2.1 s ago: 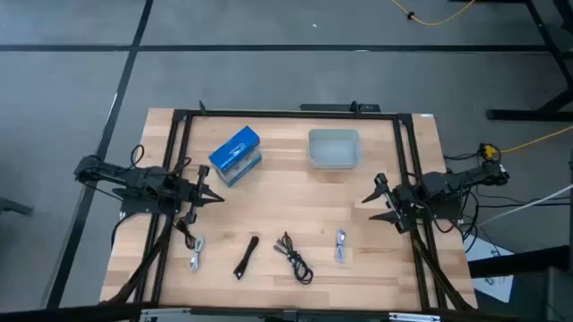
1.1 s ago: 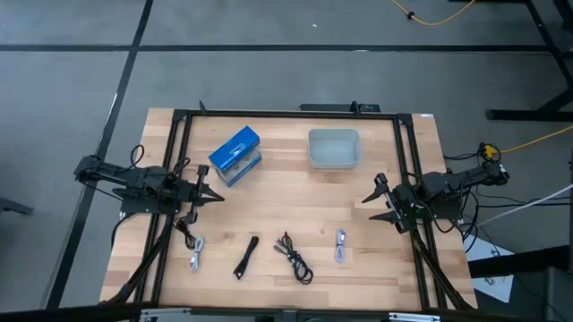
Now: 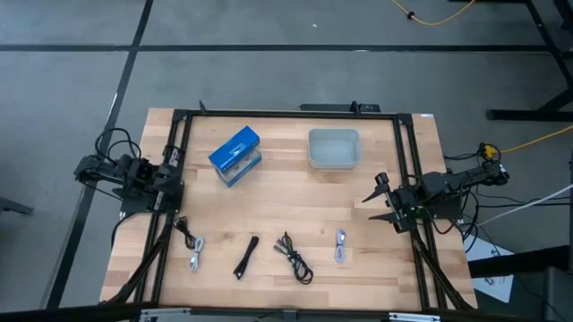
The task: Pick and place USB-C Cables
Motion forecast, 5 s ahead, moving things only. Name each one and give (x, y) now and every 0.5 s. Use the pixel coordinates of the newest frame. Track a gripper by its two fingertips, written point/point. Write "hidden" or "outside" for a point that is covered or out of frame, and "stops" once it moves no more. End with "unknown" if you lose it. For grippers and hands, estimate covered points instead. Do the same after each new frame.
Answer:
robot's left gripper: (179, 177)/(179, 177) (198, 190)/(198, 190) (209, 206)/(209, 206) (223, 235)/(223, 235) (236, 246)/(236, 246) (238, 243)/(238, 243) (242, 241)/(242, 241) (262, 242)/(262, 242) (232, 233)/(232, 233) (192, 234)/(192, 234) (172, 237)/(172, 237)

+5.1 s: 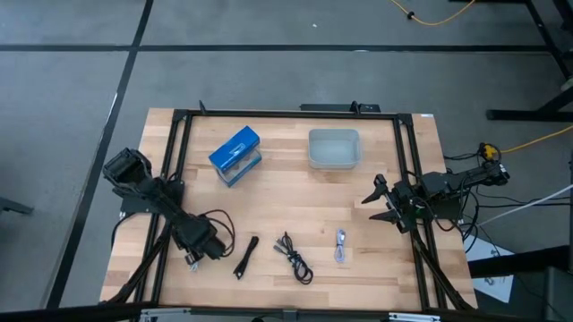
white coiled cable: (196, 254) (200, 257) (201, 259) hidden hidden hidden hidden hidden (274, 210) stops
robot's left gripper: (175, 239)/(175, 239) (238, 227)/(238, 227) (200, 256)/(200, 256) (183, 271)/(183, 271) (228, 252)/(228, 252) (216, 244)/(216, 244) (253, 223)/(253, 223) (242, 228)/(242, 228) (236, 218)/(236, 218) (237, 216)/(237, 216) (239, 214)/(239, 214)
robot's right gripper: (369, 218)/(362, 203) (369, 218)/(362, 203) (369, 218)/(362, 203) (369, 218)/(362, 203) (369, 218)/(362, 203) (369, 218)/(362, 203) (369, 218)/(362, 204) (369, 218)/(362, 204) (386, 213)/(373, 200) (365, 228)/(354, 214) (356, 262)/(346, 249)

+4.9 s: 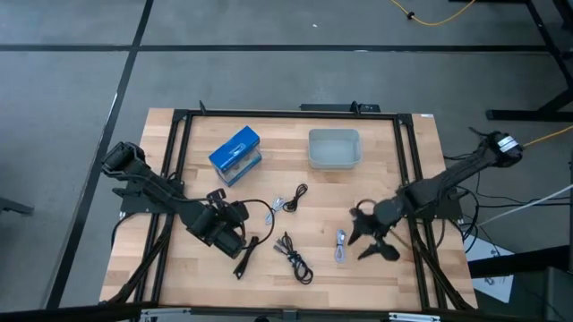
white coiled cable: (340, 246) (340, 246) (341, 247) hidden hidden hidden hidden (326, 158) stops
robot's left gripper: (238, 215)/(238, 215) (242, 214)/(242, 214) (243, 214)/(243, 214) (244, 214)/(244, 214) (247, 216)/(247, 216) stops
robot's right gripper: (358, 259)/(349, 246) (349, 258)/(339, 245) (345, 251)/(336, 239) (340, 243)/(339, 240) (339, 171)/(339, 170) (337, 149)/(337, 148) (335, 149)/(336, 144) (335, 148)/(338, 141) (332, 158)/(335, 150) (346, 186)/(346, 178) (354, 205)/(353, 196)

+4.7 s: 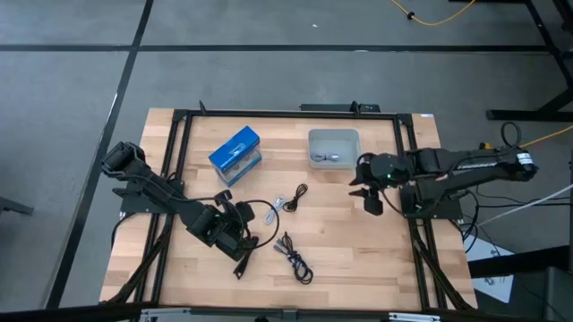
small black coiled cable: (295, 198) (295, 198) (295, 198) (295, 198) (295, 198) (295, 198) (295, 198) (295, 198) (295, 198) (294, 198) (309, 181)
robot's right gripper: (351, 195)/(351, 187) (355, 211)/(353, 202) (353, 221)/(352, 213) (346, 228)/(344, 220) (338, 215)/(337, 207) (335, 209)/(334, 200) (322, 205)/(322, 196) (303, 206)/(301, 198) (298, 202)/(296, 195) (300, 201)/(300, 200) (313, 198)/(313, 197)

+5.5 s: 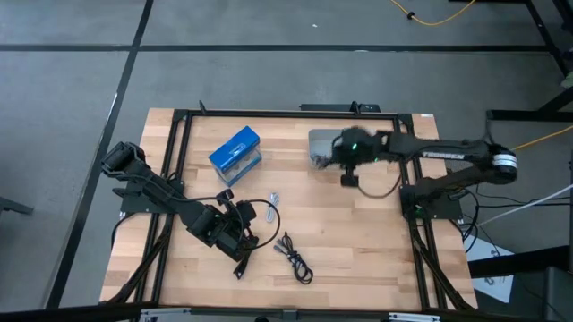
small black coiled cable: (329, 160) (330, 147) stops
slim black bundled cable: (246, 258) (246, 258) (246, 258) (246, 258) (246, 258) (246, 258) hidden hidden (294, 202) stops
large black coiled cable: (295, 259) (295, 259) (295, 259) (295, 259) (295, 259) (296, 258) (297, 258) (296, 257) (296, 256) (298, 255) (313, 233)
robot's left gripper: (253, 214)/(253, 214) (253, 214)/(253, 214) (253, 214)/(253, 214) (253, 214)/(253, 214) (242, 238)/(242, 238) (259, 262)/(259, 262) (271, 250)/(271, 250) (287, 241)/(287, 241) (282, 258)/(282, 258) (282, 293)/(282, 293) (302, 255)/(302, 255)
robot's right gripper: (332, 162)/(332, 161) (332, 146)/(333, 145) (333, 147)/(335, 141) (331, 151)/(333, 145) (344, 182)/(343, 176) (352, 193)/(351, 188) (353, 189)/(353, 184) stops

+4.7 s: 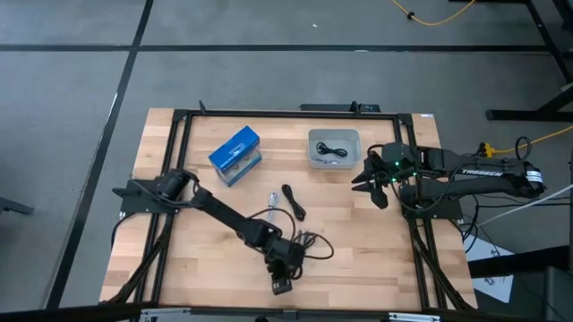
large black coiled cable: (300, 254) (321, 218) (321, 218) (321, 218) (321, 218) (321, 218) (323, 215) (326, 206) (333, 169) (336, 145) (333, 146)
robot's left gripper: (287, 284)/(287, 284) (306, 249)/(306, 249) (301, 265)/(301, 265) (289, 264)/(289, 264) (264, 242)/(264, 242) (251, 232)/(251, 232) (244, 232)/(244, 232) (247, 228)/(247, 228) (249, 226)/(249, 226) (251, 221)/(251, 221) (251, 221)/(251, 221)
robot's right gripper: (353, 189)/(353, 183) (352, 189)/(352, 183) (351, 188)/(351, 182) (351, 188)/(350, 182) (338, 196)/(337, 190) (328, 219)/(325, 212) (325, 227)/(319, 214) (323, 216)/(323, 211) (336, 158)/(337, 153) (336, 143)/(337, 139) (334, 149)/(340, 134)

